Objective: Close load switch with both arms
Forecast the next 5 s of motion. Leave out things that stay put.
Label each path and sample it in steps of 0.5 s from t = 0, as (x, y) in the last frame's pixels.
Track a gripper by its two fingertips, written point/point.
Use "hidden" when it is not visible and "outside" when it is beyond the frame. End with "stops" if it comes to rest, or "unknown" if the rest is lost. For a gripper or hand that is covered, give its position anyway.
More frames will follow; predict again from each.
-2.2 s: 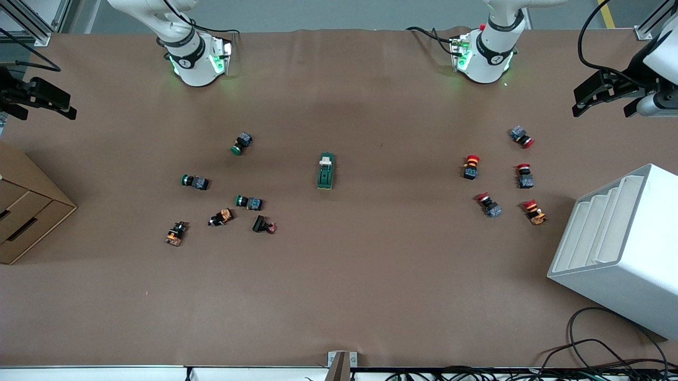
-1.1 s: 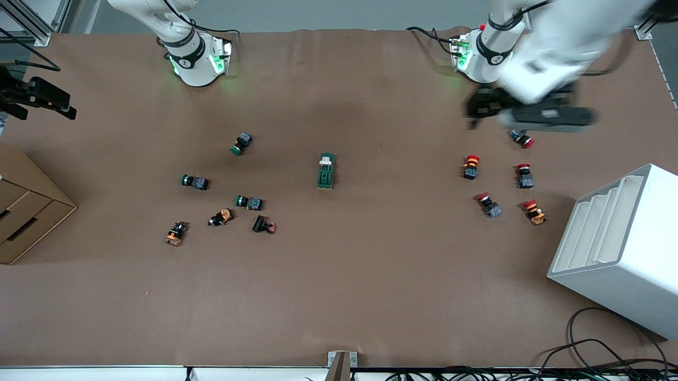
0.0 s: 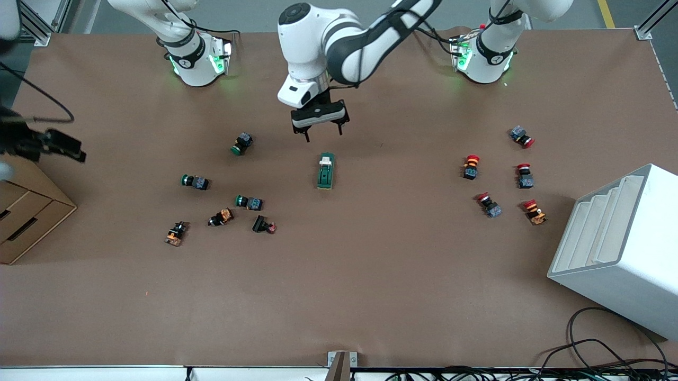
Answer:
white lever of green load switch: (325, 162) (325, 162) (325, 162) (325, 162) (325, 162) (325, 162) (325, 164) (325, 166) (325, 169) (325, 172) (324, 177)
robot's left gripper: (310, 140)/(339, 133) (311, 144)/(338, 140) (318, 146)/(343, 143) (315, 149)/(340, 149) stops
robot's right gripper: (39, 157)/(82, 158) (95, 185)/(131, 183) (170, 191)/(202, 197) (257, 182)/(283, 192) (303, 165)/(325, 175) (314, 163)/(334, 174) (322, 158)/(341, 169) (323, 158)/(342, 170) (323, 159)/(342, 172) (322, 170)/(339, 184) (324, 173)/(341, 186)

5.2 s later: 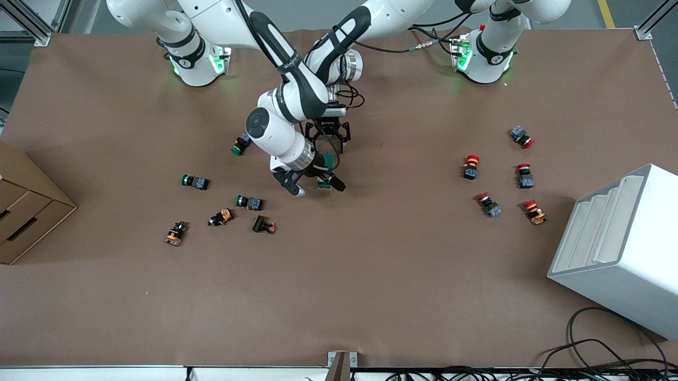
robot's left gripper: (316, 153)/(341, 153) (316, 153)/(341, 153) (316, 153)/(341, 153) (316, 153)/(341, 153) (316, 153)/(341, 153) (312, 154)/(338, 154) (303, 160)/(330, 157) (308, 176)/(341, 170) (375, 211)/(413, 201) (465, 199)/(508, 192) (569, 150)/(619, 149)
robot's right gripper: (326, 175)/(343, 189) (327, 184)/(344, 198) (325, 188)/(341, 202) (293, 200)/(314, 214) (211, 192)/(238, 199) (121, 177)/(157, 179) (66, 173)/(107, 175) (48, 162)/(90, 164) (36, 154)/(79, 159) (13, 149)/(57, 155) (2, 127)/(45, 135)

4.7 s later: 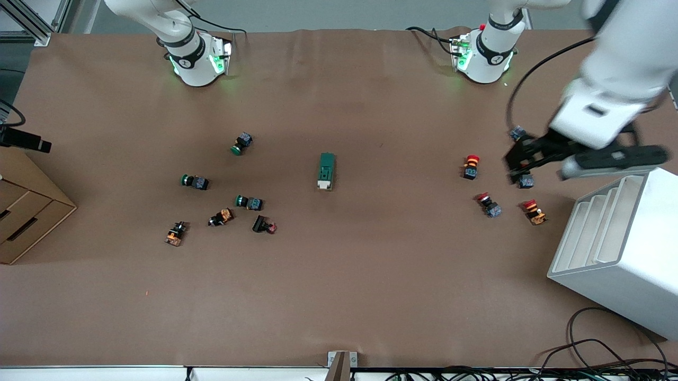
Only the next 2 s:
robot's left gripper: (510, 182)/(556, 178) (579, 134)/(630, 132) (576, 124)/(623, 124) (577, 118)/(623, 118) (567, 120)/(614, 119)
robot's right gripper: (6, 140)/(48, 148) outside/(42, 134) outside/(45, 130) (5, 101)/(50, 109) (12, 96)/(58, 102)

